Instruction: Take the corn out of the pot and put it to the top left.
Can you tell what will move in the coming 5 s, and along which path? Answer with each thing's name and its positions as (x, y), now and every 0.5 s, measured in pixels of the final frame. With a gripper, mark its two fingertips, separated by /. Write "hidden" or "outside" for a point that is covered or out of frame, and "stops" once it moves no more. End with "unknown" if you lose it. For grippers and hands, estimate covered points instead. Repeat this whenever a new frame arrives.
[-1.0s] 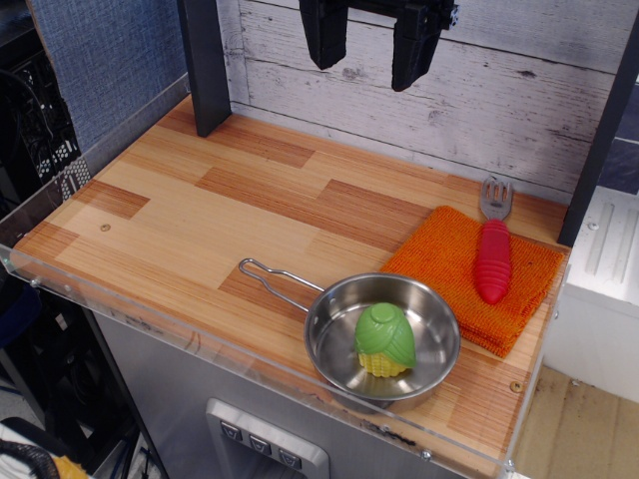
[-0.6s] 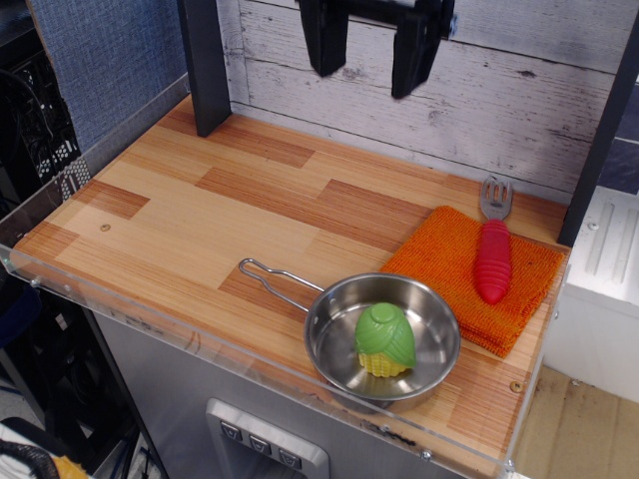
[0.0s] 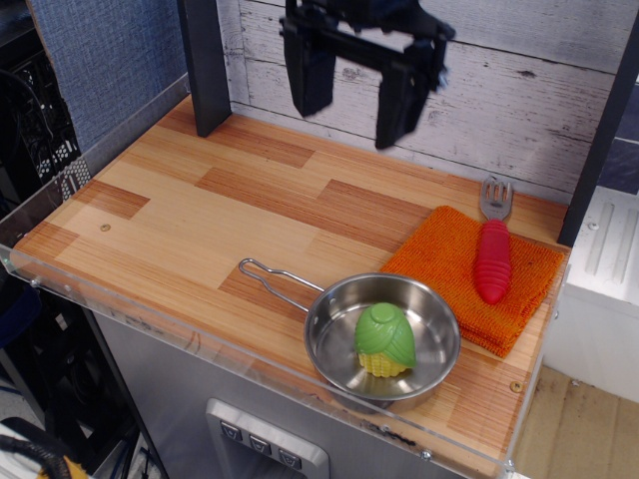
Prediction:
green and yellow toy corn: (385, 340) (385, 340) (385, 340) (385, 341) (383, 338) (383, 328) (383, 319) (357, 242) (313, 120) (258, 124) (245, 167)
black robot gripper: (310, 114)/(388, 147) (292, 228)/(368, 271) (337, 291)/(412, 328) (338, 303)/(411, 342) (336, 306)/(406, 344) (341, 304)/(404, 339) (346, 302)/(401, 334) (323, 228)/(373, 253) (282, 107)/(329, 122) (228, 113)/(271, 127) (214, 159)/(256, 171)

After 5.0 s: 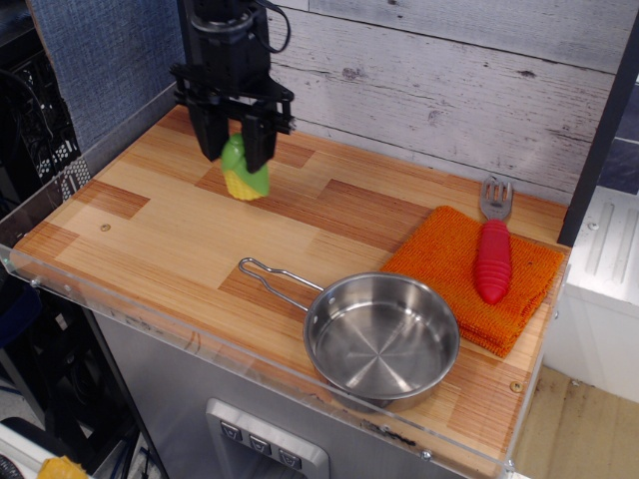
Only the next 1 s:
green and yellow toy corn: (245, 167) (281, 185) (269, 241)
black robot gripper: (214, 159)/(256, 171) (254, 161)/(298, 173) (260, 138)/(319, 153)

